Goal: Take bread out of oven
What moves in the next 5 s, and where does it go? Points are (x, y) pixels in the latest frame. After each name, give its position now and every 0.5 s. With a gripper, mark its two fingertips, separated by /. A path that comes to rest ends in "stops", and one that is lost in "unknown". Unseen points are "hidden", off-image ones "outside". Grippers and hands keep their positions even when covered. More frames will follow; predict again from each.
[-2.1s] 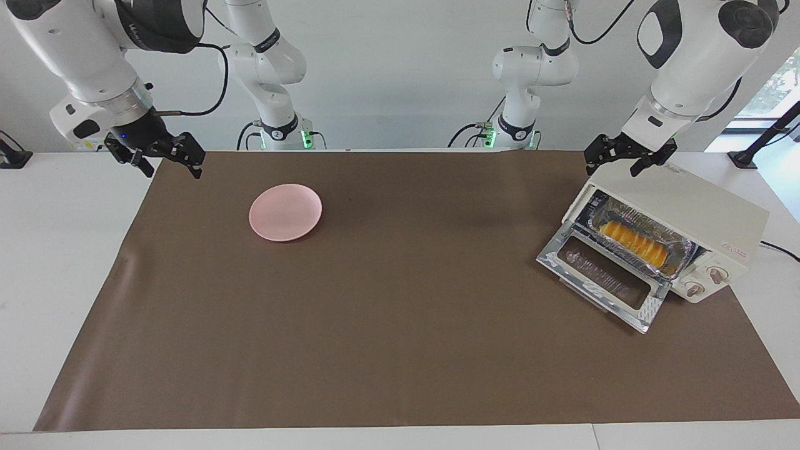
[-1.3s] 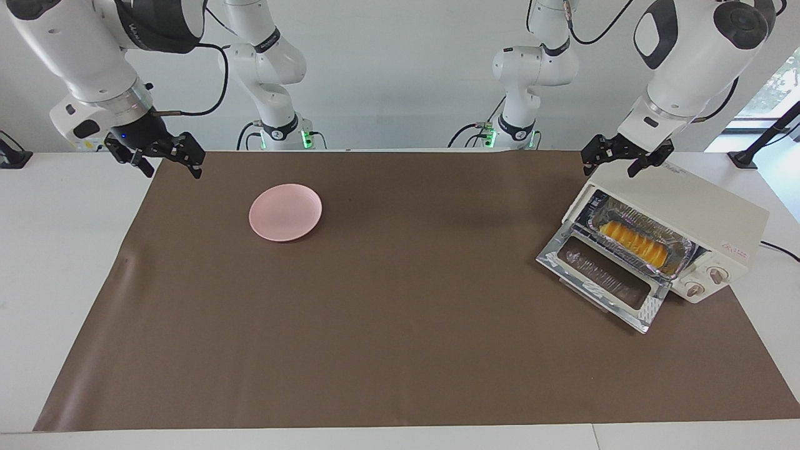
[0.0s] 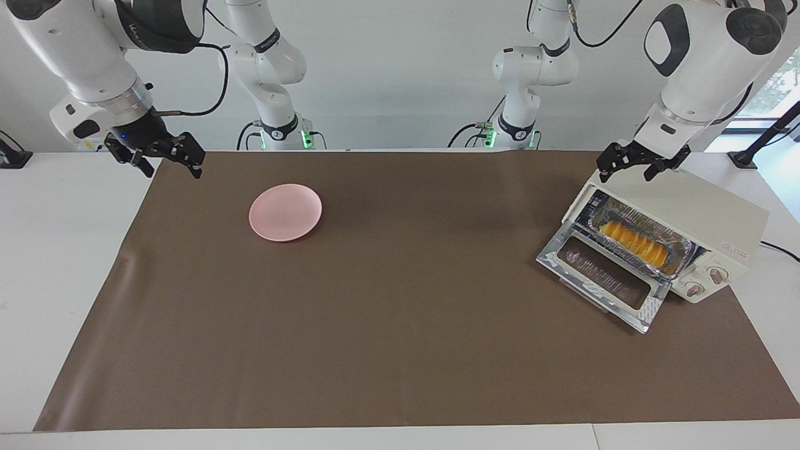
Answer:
aluminium foil tray: (638, 238) (638, 238) (638, 238) (638, 238) (638, 238) (638, 238) (638, 240) (634, 246) (628, 253) (501, 263) (448, 255)
ridged golden bread: (634, 244) (634, 244) (634, 244) (634, 244) (634, 244) (634, 244) (632, 247) (627, 253) (620, 261) (490, 269) (436, 262)
robot's left gripper: (604, 189)/(645, 184) (605, 246)/(639, 230) (621, 265)/(645, 238) (617, 267)/(642, 240) (613, 272)/(636, 245) (605, 275)/(625, 248) (610, 271)/(619, 258) (621, 265)/(621, 264) (574, 277)/(574, 277) (465, 269)/(466, 268) (397, 259)/(398, 259)

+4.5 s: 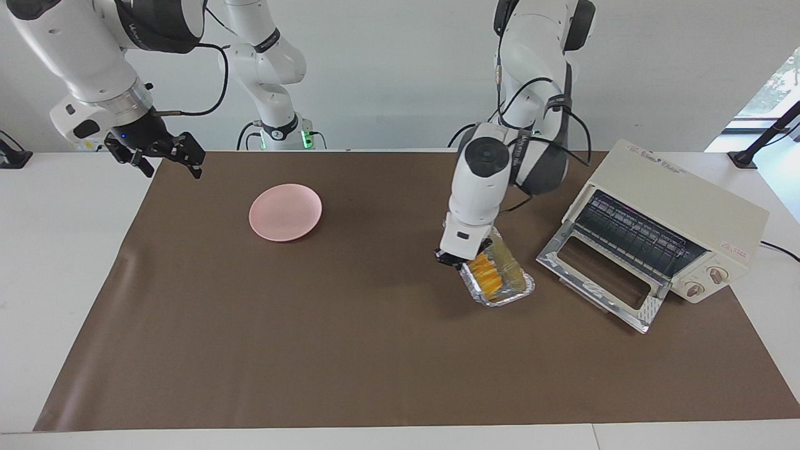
aluminium foil tray: (492, 264) (443, 254) (411, 248) (403, 246) (396, 251) stops
ridged golden bread: (481, 269) (432, 262) (399, 256) (392, 253) stops
robot's left gripper: (457, 268)/(457, 267) (395, 259)/(396, 259) (377, 248)/(378, 247) (373, 248)/(374, 248) (368, 252)/(369, 252) (357, 253)/(375, 253) (365, 261)/(400, 255) (441, 243)/(478, 231) (556, 217)/(594, 208) (597, 170)/(635, 164) (594, 160)/(632, 157)
robot's right gripper: (153, 174)/(197, 175) (153, 174)/(197, 175) (153, 174)/(197, 175) (153, 174)/(197, 175) (153, 174)/(197, 175) (153, 174)/(197, 175) (153, 174)/(197, 175) (159, 169)/(203, 169) (207, 196)/(250, 190) (289, 231)/(326, 226) (319, 233)/(352, 228)

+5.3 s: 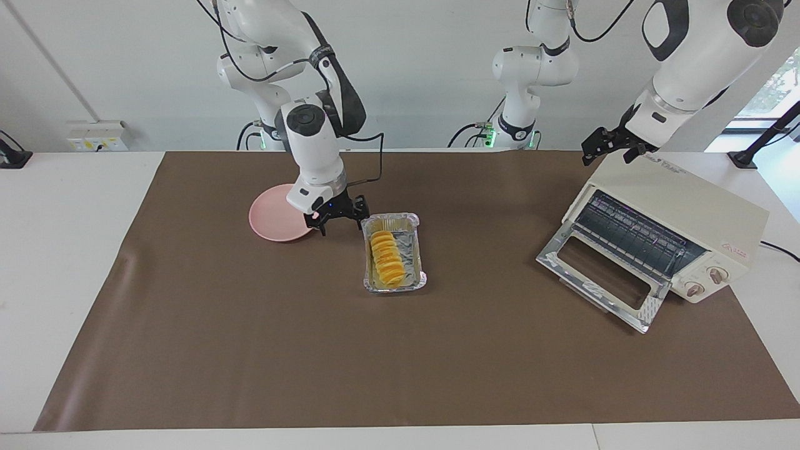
aluminium foil tray: (394, 252) (394, 252) (394, 252) (394, 252) (387, 253) (359, 258) (311, 264) (271, 270) (261, 273) stops
ridged golden bread: (388, 257) (388, 257) (388, 257) (388, 257) (383, 259) (355, 264) (307, 270) (269, 275) (260, 278) stops
robot's right gripper: (331, 234)/(364, 229) (343, 243)/(375, 238) (342, 244)/(372, 241) (341, 245)/(369, 243) (351, 248)/(362, 248) (356, 250)/(357, 250) (295, 254)/(296, 254) (238, 261)/(239, 261) (239, 263)/(240, 263) (241, 264)/(242, 264) (231, 264)/(252, 262)

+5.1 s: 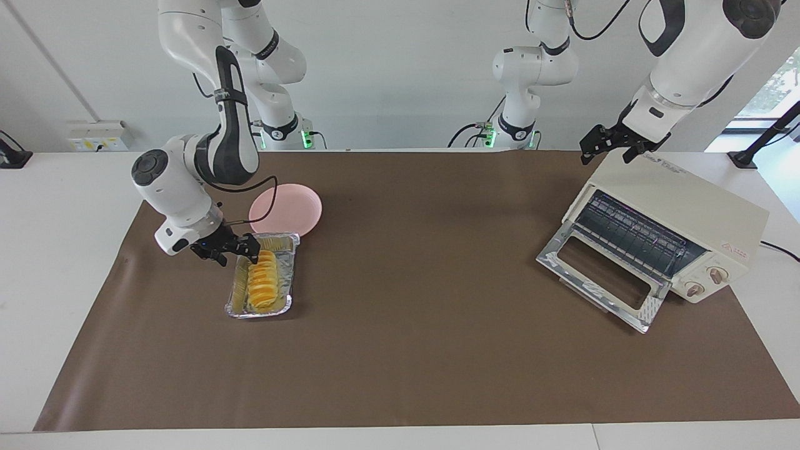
ridged golden bread: (262, 280) (262, 280) (262, 280) (262, 280) (265, 279) (261, 263) (264, 205) (277, 195) (282, 203) (284, 208) (290, 210)
robot's right gripper: (227, 263)/(255, 261) (258, 263)/(292, 259) (253, 267)/(287, 264) (250, 270)/(280, 267) (261, 271)/(271, 270) (259, 253)/(262, 252) (260, 194)/(263, 194) (274, 182)/(276, 182) (281, 194)/(284, 194) (282, 202)/(285, 202) (276, 201)/(294, 202)

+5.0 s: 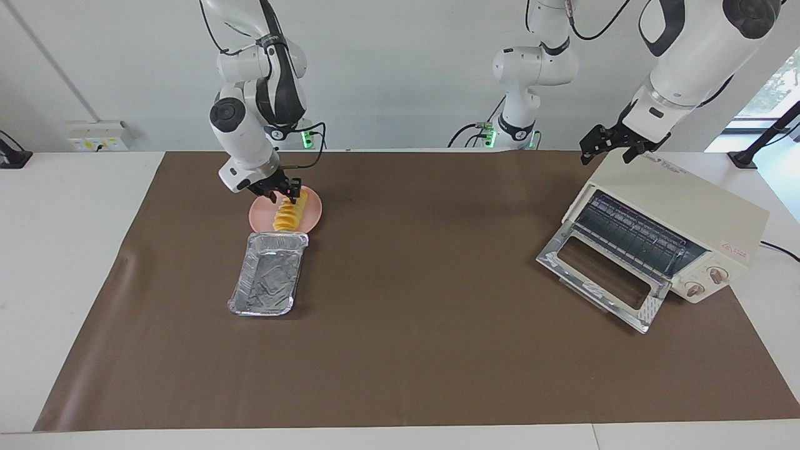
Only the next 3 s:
robot's right gripper: (275, 201)/(294, 202) (237, 194)/(272, 195) (178, 183)/(221, 184) (166, 185)/(211, 187) (158, 182)/(204, 185) (160, 176)/(205, 179) (161, 175)/(206, 178)

